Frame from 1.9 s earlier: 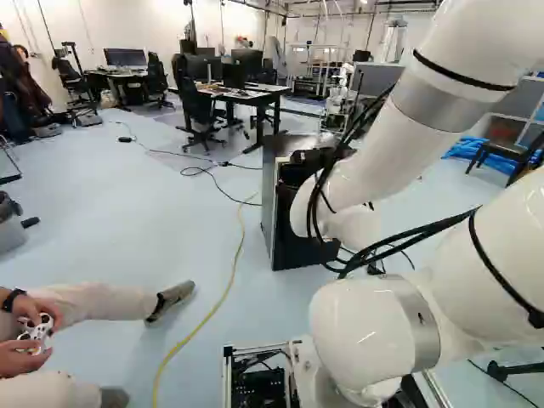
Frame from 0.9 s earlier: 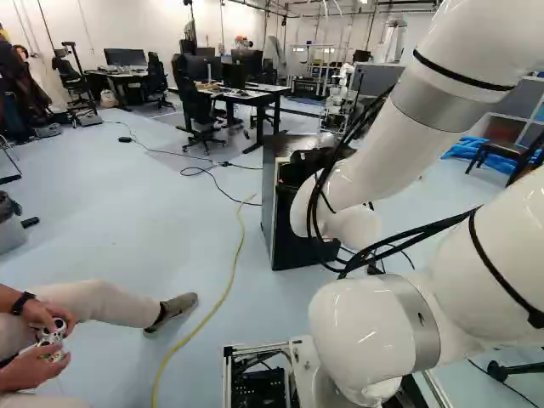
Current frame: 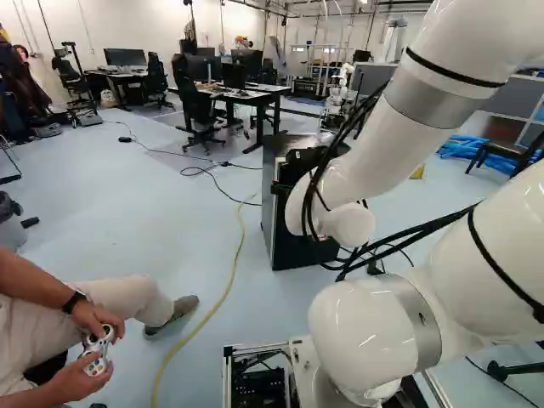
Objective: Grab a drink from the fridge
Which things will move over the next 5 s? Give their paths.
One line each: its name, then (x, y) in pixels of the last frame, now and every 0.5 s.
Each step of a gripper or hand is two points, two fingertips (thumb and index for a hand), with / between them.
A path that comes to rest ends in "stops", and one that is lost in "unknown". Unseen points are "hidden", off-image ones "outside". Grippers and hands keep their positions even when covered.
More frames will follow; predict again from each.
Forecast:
hand on the right: (101, 336)/(115, 342) (104, 337)/(120, 341) (107, 338)/(124, 339) (110, 339)/(129, 338) (111, 339)/(129, 339) (111, 338)/(128, 339) (110, 338)/(125, 341) (110, 338)/(122, 342) stops
robot's right gripper: (277, 182)/(313, 181) (272, 179)/(308, 180) (267, 180)/(302, 182) (262, 186)/(297, 189) (262, 190)/(295, 194) (263, 190)/(295, 196) (266, 189)/(296, 197) (270, 184)/(298, 194) (273, 179)/(300, 191) (273, 174)/(298, 188) (276, 172)/(300, 187)

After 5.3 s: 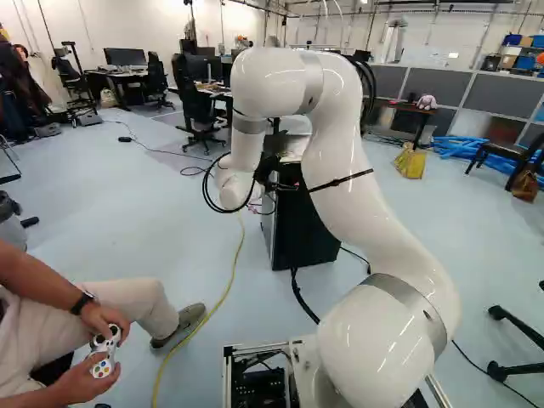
black mini fridge door: (312, 213) (312, 213) (312, 213) (312, 213) (312, 213) (312, 213) (312, 213) (315, 222) (319, 228) (322, 232) (324, 235)
hand on the right: (110, 337)/(121, 343) (113, 328)/(122, 344) (107, 338)/(121, 344) (103, 342)/(121, 343) (101, 343)/(120, 343) (99, 343)/(120, 343) (97, 343)/(119, 343) stops
robot's right gripper: (274, 170)/(297, 185) (273, 170)/(297, 184) (273, 171)/(298, 183) (273, 170)/(298, 182) (276, 169)/(301, 181) (280, 168)/(304, 180) (283, 169)/(308, 180) (286, 171)/(312, 183) (291, 176)/(318, 187) (296, 182)/(326, 193) (304, 189)/(336, 199)

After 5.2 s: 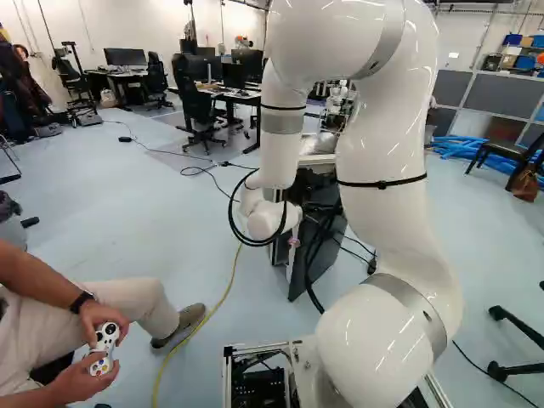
black mini fridge door: (325, 235) (333, 241) (341, 244) (354, 246) (364, 246) (374, 244) (381, 240) (387, 235) stops
robot's right gripper: (309, 192)/(342, 202) (324, 200)/(359, 211) (341, 208)/(381, 222) (363, 217)/(405, 233) (384, 221)/(428, 242) (400, 222)/(441, 247) (417, 222)/(454, 250) (433, 222)/(466, 252) (442, 221)/(473, 252) (427, 220)/(466, 248) (391, 214)/(433, 233)

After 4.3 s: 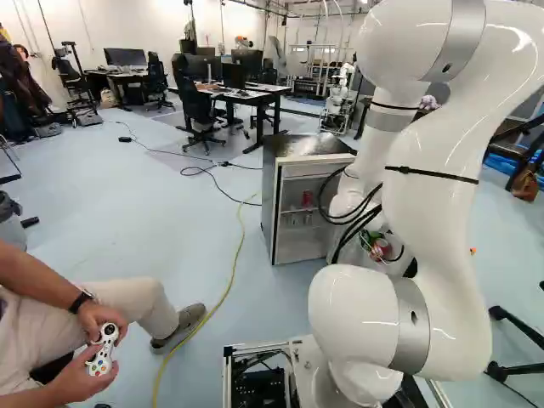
hand on the right: (95, 339)/(116, 344) (97, 338)/(117, 344) (100, 339)/(118, 343) (102, 341)/(119, 341) (104, 341)/(120, 340) (106, 340)/(121, 340) (107, 339)/(121, 339) (108, 338)/(122, 339) (109, 337)/(122, 338) (111, 337)/(123, 338) (109, 329)/(122, 340)
robot's right gripper: (437, 222)/(473, 252) (405, 216)/(447, 239) (368, 211)/(410, 225) (342, 208)/(382, 216) (322, 207)/(359, 211) (308, 211)/(341, 211) (299, 215)/(329, 212) (300, 215)/(328, 212) (298, 214)/(324, 211) (297, 213)/(322, 210) (296, 210)/(319, 207)

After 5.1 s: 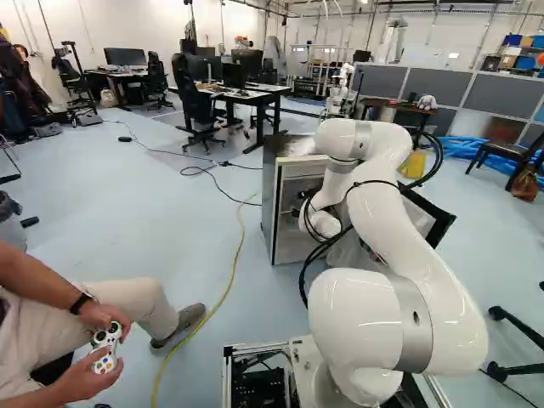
hand on the right: (108, 327)/(122, 341) (108, 327)/(121, 341) (108, 329)/(121, 341) (108, 333)/(121, 340) (110, 331)/(121, 340) (112, 330)/(121, 340) (111, 332)/(121, 340) (108, 339)/(122, 339) stops
robot's right gripper: (296, 210)/(319, 207) (296, 208)/(318, 205) (299, 207)/(315, 205) (299, 207)/(314, 205) (300, 204)/(315, 203) (298, 202)/(313, 201) (298, 201)/(313, 203) (298, 201)/(313, 203) (299, 199)/(313, 201) (299, 197)/(313, 199) (300, 195)/(314, 197)

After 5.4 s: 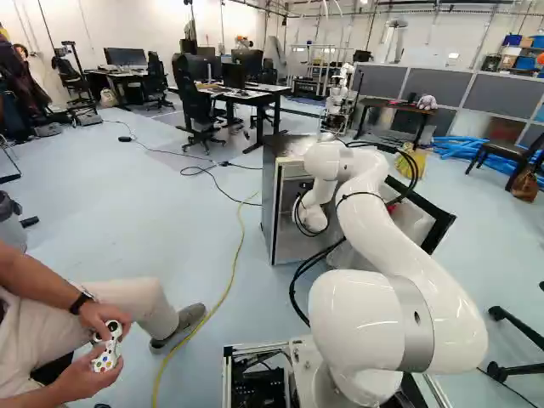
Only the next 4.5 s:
hand on the left: (104, 347)/(121, 357) (102, 364)/(121, 358) (100, 361)/(121, 358) (102, 360)/(121, 358) stops

